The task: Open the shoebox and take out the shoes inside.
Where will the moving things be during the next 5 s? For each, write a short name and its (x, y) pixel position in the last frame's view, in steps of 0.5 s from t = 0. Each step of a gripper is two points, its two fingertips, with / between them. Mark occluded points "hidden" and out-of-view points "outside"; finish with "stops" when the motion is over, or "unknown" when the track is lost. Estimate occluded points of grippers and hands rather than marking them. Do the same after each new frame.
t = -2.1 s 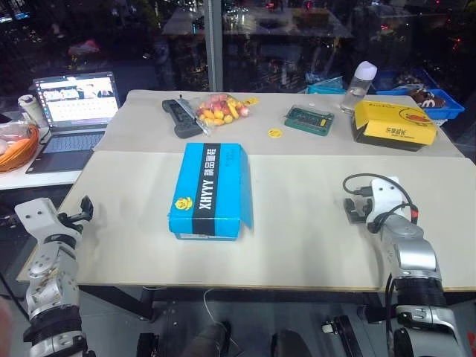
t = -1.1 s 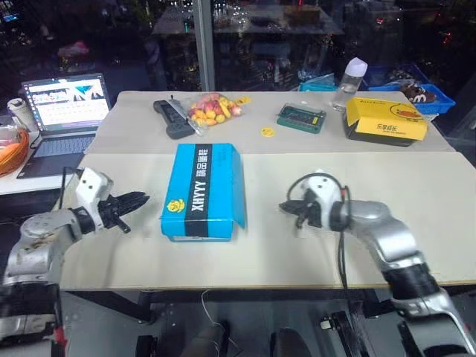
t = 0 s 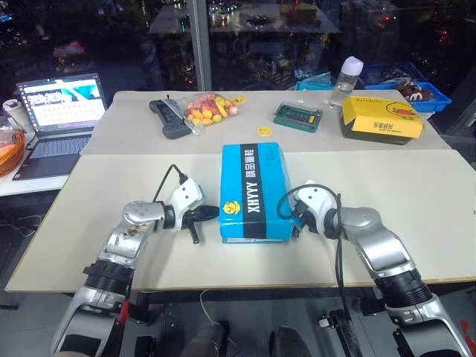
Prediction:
blue shoebox: (256, 193) (257, 193) (254, 189) (222, 188) (223, 195) (221, 195) (217, 195) stops
white child's shoe: hidden hidden hidden (264, 197) (261, 193) (260, 193) (256, 193) (256, 193) stops
white child's shoe: hidden hidden hidden (238, 199) (234, 196) (233, 196) (229, 195) stops
left gripper: (219, 209)/(220, 212) (184, 217)/(185, 220) (190, 240)/(192, 242) (196, 239)/(197, 242) (197, 237)/(198, 239) (187, 221)/(188, 225) (171, 198)/(172, 202) (174, 193)/(174, 196) (176, 193)/(177, 196) (178, 197)/(179, 200) (179, 200)/(180, 203)
right gripper: (291, 215)/(292, 212) (296, 220)/(297, 216) (299, 180)/(301, 175) (284, 97)/(287, 90) (248, 159)/(251, 148) (243, 192)/(247, 166) (243, 206)/(245, 180) (243, 198)/(245, 186) (243, 189)/(245, 185) (243, 178)/(246, 174) (236, 207)/(238, 183)

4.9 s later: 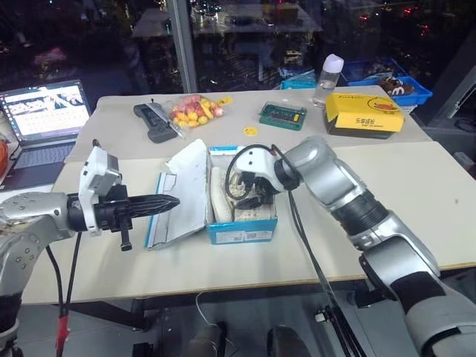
blue shoebox: (213, 196) (215, 196) (213, 196) (213, 195) (213, 195) (209, 194) (210, 193) (210, 193) (204, 192) (198, 192) (191, 193)
white child's shoe: (252, 193) (254, 193) (253, 193) (251, 165) (250, 137) (321, 178) (323, 179) (321, 179) (309, 178) (306, 178) (304, 178)
white child's shoe: (225, 196) (227, 196) (225, 196) (226, 195) (226, 195) (221, 193) (222, 193) (222, 193) (215, 191) (209, 191) (203, 191)
left gripper: (179, 199)/(180, 202) (179, 205)/(180, 208) (179, 203)/(180, 206) (182, 201)/(183, 204) (185, 199)/(186, 202) (189, 199)/(190, 202) (192, 202)/(193, 205) (193, 201)/(193, 204) (191, 203)/(192, 206) stops
right gripper: (235, 206)/(238, 181) (242, 212)/(239, 192) (239, 203)/(239, 199) (250, 162)/(251, 156) (260, 120)/(263, 114) (324, 170)/(325, 165) (323, 162)/(332, 146) (225, 181)/(231, 158) (225, 193)/(231, 174) (220, 190)/(223, 177) (215, 185)/(217, 180)

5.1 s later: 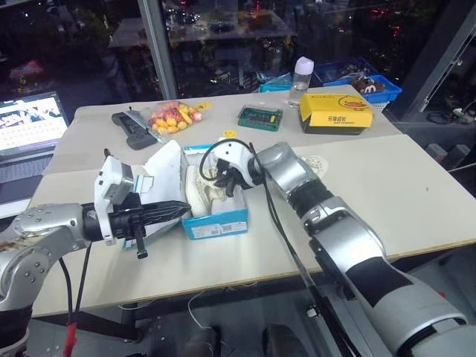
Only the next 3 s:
blue shoebox: (190, 193) (190, 190) (197, 187) (202, 186) stops
white child's shoe: (303, 178) (307, 177) (309, 178) (312, 178) stops
white child's shoe: (202, 191) (207, 163) (217, 132) (256, 122) (315, 162) (351, 186) (352, 185)
left gripper: (190, 205)/(190, 208) (192, 205)/(193, 208) (193, 205)/(194, 208) (195, 205)/(196, 208) (197, 208)/(198, 211) stops
right gripper: (214, 184)/(216, 180) (218, 146)/(220, 142) (228, 105)/(230, 101) (270, 92)/(272, 88) (323, 140)/(324, 136) (350, 164)/(353, 159) (349, 143)/(356, 134)

